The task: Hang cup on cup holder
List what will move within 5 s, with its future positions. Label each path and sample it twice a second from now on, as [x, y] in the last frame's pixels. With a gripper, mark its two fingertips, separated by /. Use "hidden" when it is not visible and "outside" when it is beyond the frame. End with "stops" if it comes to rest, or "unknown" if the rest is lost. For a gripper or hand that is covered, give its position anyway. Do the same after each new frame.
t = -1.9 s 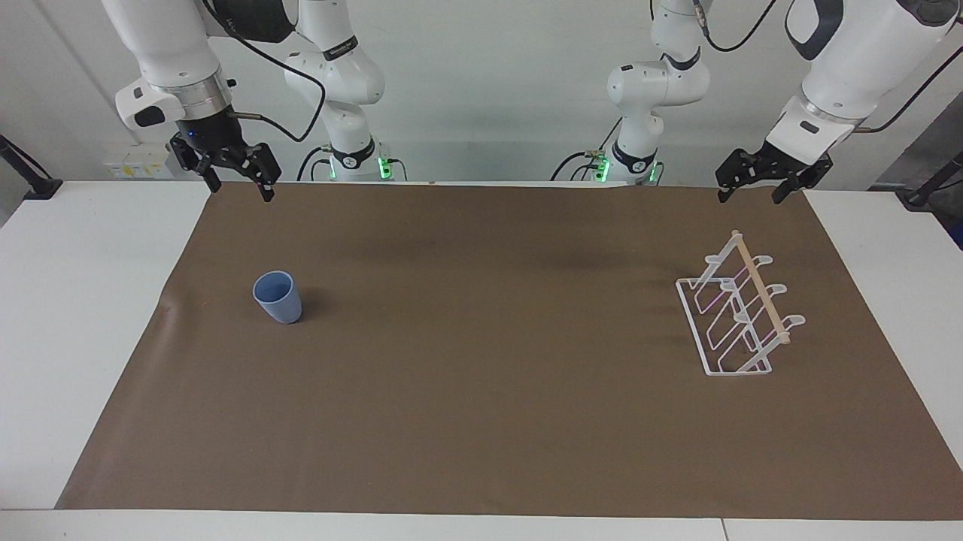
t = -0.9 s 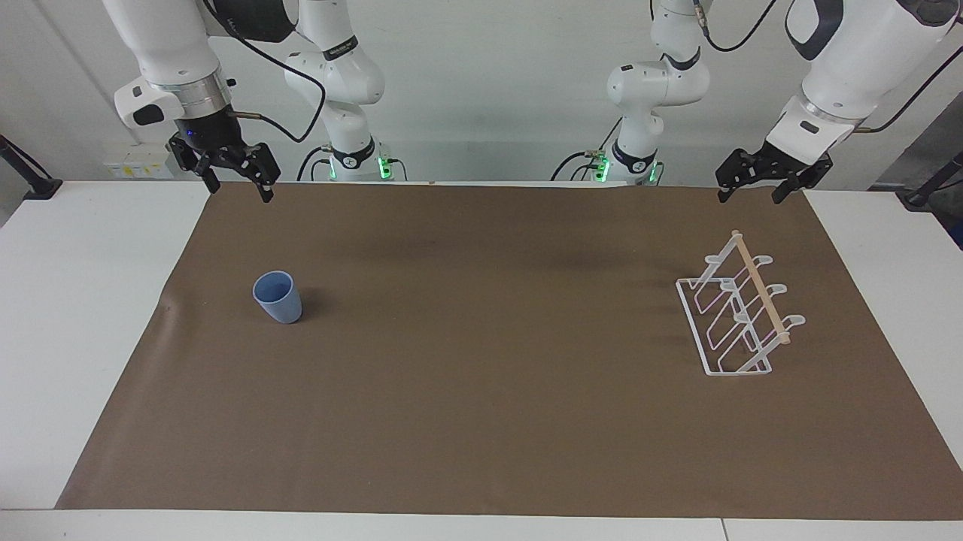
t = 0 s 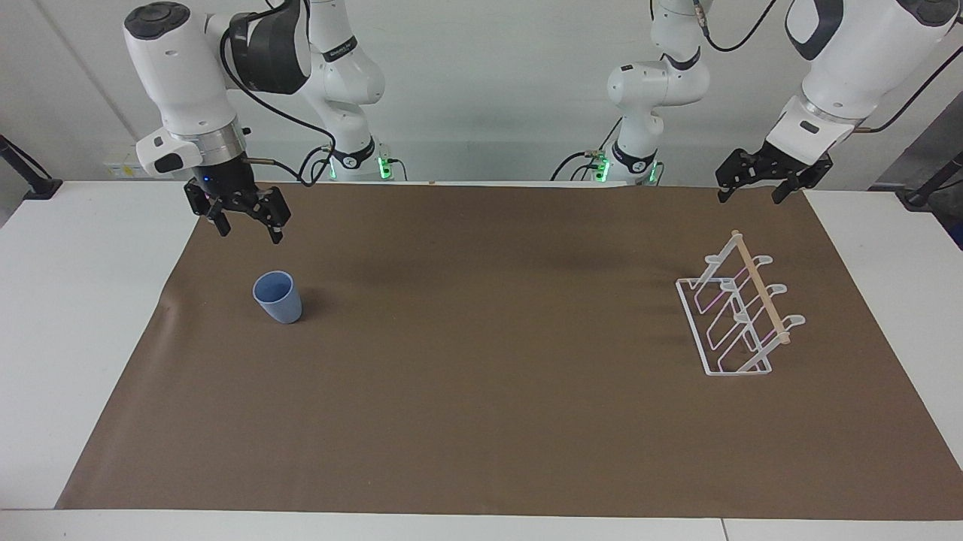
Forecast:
blue cup: [278, 298] [278, 298] [278, 298] [278, 298] [278, 298] [278, 298] [285, 300] [286, 301] [292, 296] [299, 292] [380, 279]
robot's left gripper: [725, 197]/[775, 197] [725, 197]/[775, 197] [725, 197]/[775, 197] [728, 200]/[779, 200] [725, 201]/[777, 201] [724, 203]/[775, 203] [709, 208]/[758, 211] [708, 206]/[757, 209] [700, 206]/[746, 207] [690, 210]/[727, 207] [676, 208]/[713, 204]
robot's right gripper: [228, 234]/[277, 240] [250, 263]/[297, 268] [270, 287]/[314, 288] [276, 292]/[319, 293] [281, 293]/[321, 294] [289, 296]/[316, 296] [299, 296]/[302, 296] [300, 296]/[303, 296] [302, 295]/[304, 295] [317, 284]/[320, 283] [397, 266]/[399, 265]

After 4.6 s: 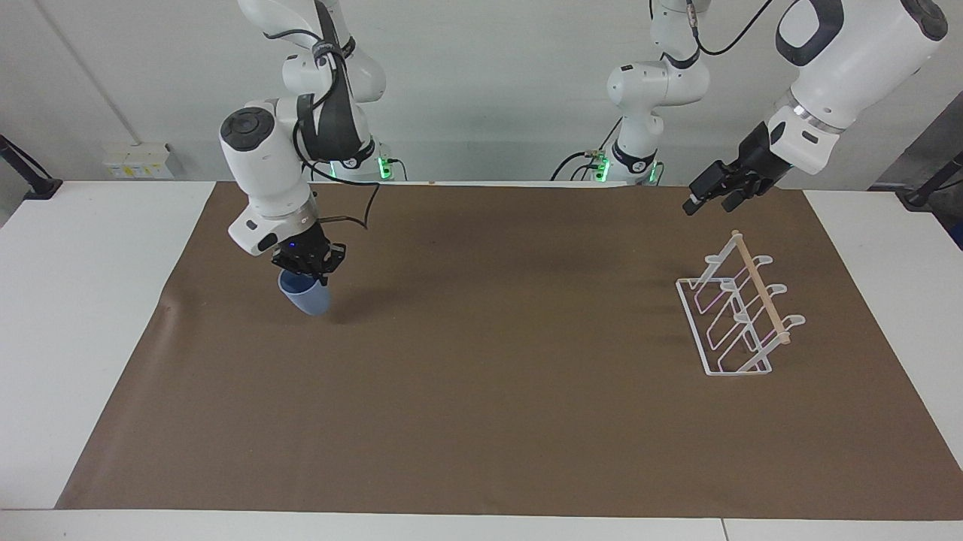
blue cup: [305, 292] [393, 277] [469, 244] [547, 212] [596, 190] [608, 182] stops
robot's left gripper: [690, 211]/[726, 207] [676, 209]/[712, 203] [671, 219]/[679, 193] [660, 221]/[645, 185] [629, 213]/[619, 176] [631, 207]/[619, 171] [630, 204]/[618, 168] [632, 199]/[619, 163] [622, 198]/[611, 163] [621, 202]/[613, 169] [621, 202]/[614, 178]
robot's right gripper: [323, 283]/[326, 282] [406, 262]/[409, 261] [478, 226]/[480, 224] [544, 196]/[546, 193] [601, 162]/[603, 160] stops

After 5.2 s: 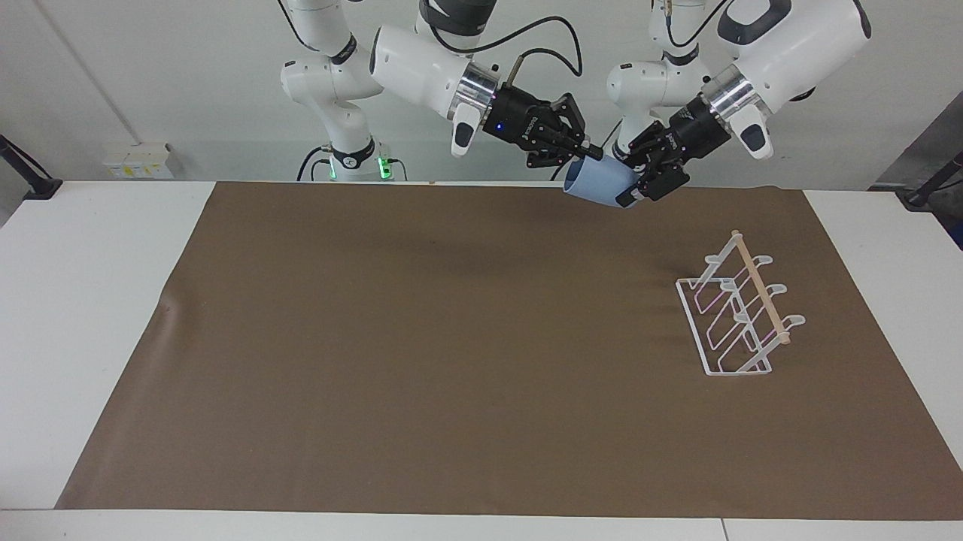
blue cup: [603, 180] [608, 180] [643, 201] [692, 224] [748, 255] [782, 295] [784, 304] [770, 310] [766, 313] [754, 316] [735, 331]
robot's left gripper: [621, 202]/[614, 178] [625, 204]/[619, 180] [654, 220]/[654, 197] [707, 238]/[713, 217] [763, 269]/[776, 246] [796, 306]/[811, 281] [797, 317]/[811, 291] [783, 322]/[797, 297] [778, 324]/[793, 300] [765, 327]/[779, 303] [756, 329]/[775, 299]
robot's right gripper: [600, 159]/[602, 157] [580, 175]/[601, 147] [569, 179]/[599, 136] [544, 188]/[583, 141] [473, 187]/[519, 147] [378, 203]/[431, 179] [289, 205]/[346, 196] [239, 205]/[296, 203] [234, 204]/[289, 204] [229, 202]/[283, 204] [220, 205]/[274, 207]

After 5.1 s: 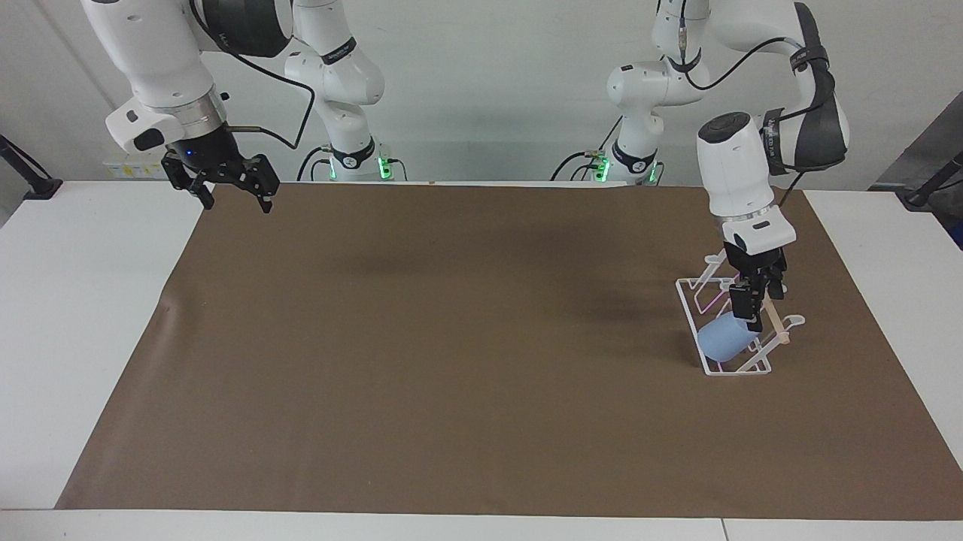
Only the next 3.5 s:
robot's left gripper: [760, 328]/[779, 298] [769, 318]/[788, 286] [746, 265]/[779, 240] [718, 225]/[769, 219] [746, 198]/[797, 196] [742, 207]/[792, 205] stops

